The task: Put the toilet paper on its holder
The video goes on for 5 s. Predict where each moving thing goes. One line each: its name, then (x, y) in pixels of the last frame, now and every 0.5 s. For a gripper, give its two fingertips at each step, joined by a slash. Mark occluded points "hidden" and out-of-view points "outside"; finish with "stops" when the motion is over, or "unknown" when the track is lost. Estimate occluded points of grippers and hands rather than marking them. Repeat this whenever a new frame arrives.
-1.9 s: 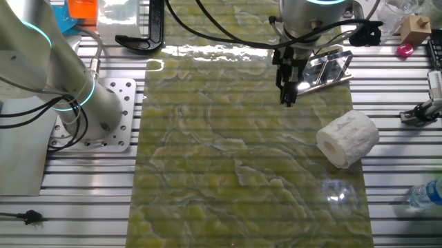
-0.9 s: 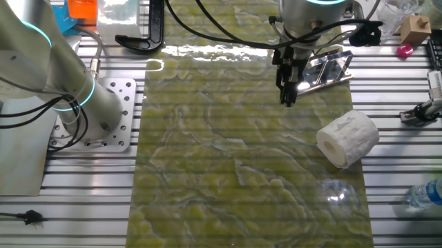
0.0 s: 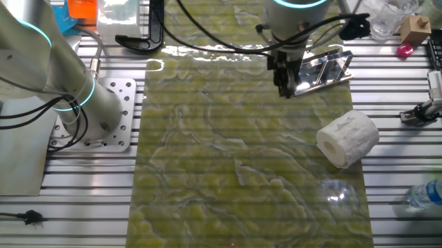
gripper: (278, 75)/(284, 98) (281, 85)/(282, 89) (281, 87)/(281, 87) (281, 87)/(281, 87) (283, 87)/(283, 87) (289, 94)/(289, 94) (300, 106)/(300, 106) (321, 109)/(321, 109) (326, 113)/(326, 113) (337, 117)/(337, 117) (344, 113)/(344, 113)

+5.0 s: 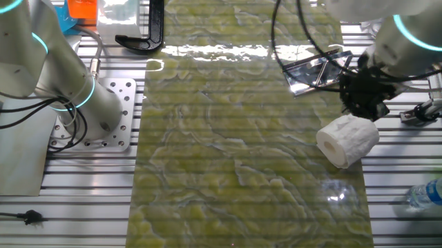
gripper: (344, 113)/(344, 113) (343, 115)/(343, 115) (340, 116)/(340, 116) (338, 111)/(344, 120) (339, 106)/(349, 124) (329, 108)/(347, 136) (331, 110)/(353, 144) (335, 119)/(358, 152) (340, 120)/(362, 153) (346, 120)/(368, 153) (345, 121)/(367, 154)

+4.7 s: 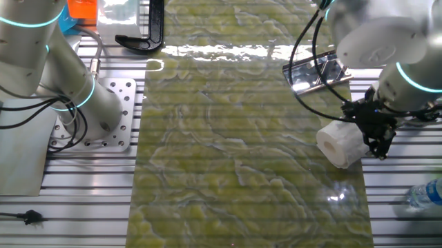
gripper: (345, 122)/(367, 155) (346, 119)/(368, 153) (345, 121)/(368, 153) (346, 118)/(367, 151) (345, 117)/(366, 149) (341, 121)/(363, 152) (339, 123)/(362, 154) (338, 123)/(361, 154) (341, 124)/(360, 152) (342, 126)/(359, 150) (345, 118)/(362, 143)

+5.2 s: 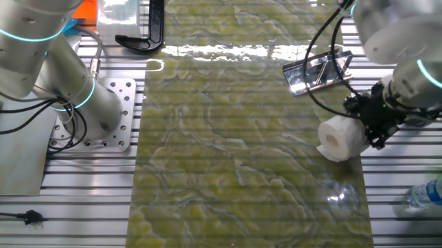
white toilet paper roll: (347, 135) (339, 130) (327, 115) (316, 105) (305, 97) (289, 93) (285, 92) (294, 81) (294, 84) stops
gripper: (345, 118)/(362, 142) (336, 111)/(352, 136) (326, 96)/(340, 121) (317, 90)/(331, 115) (309, 82)/(323, 107) (287, 78)/(300, 101) (288, 77)/(299, 101) (296, 68)/(306, 92) (295, 71)/(306, 95) (299, 71)/(308, 95) (294, 73)/(304, 98)

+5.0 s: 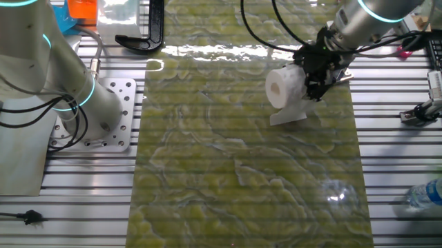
white toilet paper roll: (291, 86) (291, 86) (291, 87) (286, 82) (286, 78) (285, 74) (285, 73) (287, 71) stops
gripper: (294, 73)/(304, 98) (294, 73)/(303, 98) (294, 74)/(304, 98) (288, 68)/(299, 91) (289, 65)/(299, 89) (288, 61)/(297, 84) (287, 60)/(297, 83) (290, 59)/(299, 82) stops

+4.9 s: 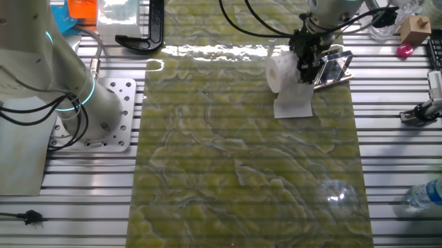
white toilet paper roll: (289, 72) (291, 70) (294, 68) (297, 67) stops
gripper: (292, 59)/(301, 81) (296, 57)/(304, 80) (298, 56)/(307, 79) (300, 57)/(309, 79) (299, 58)/(308, 80) (301, 54)/(310, 76) stops

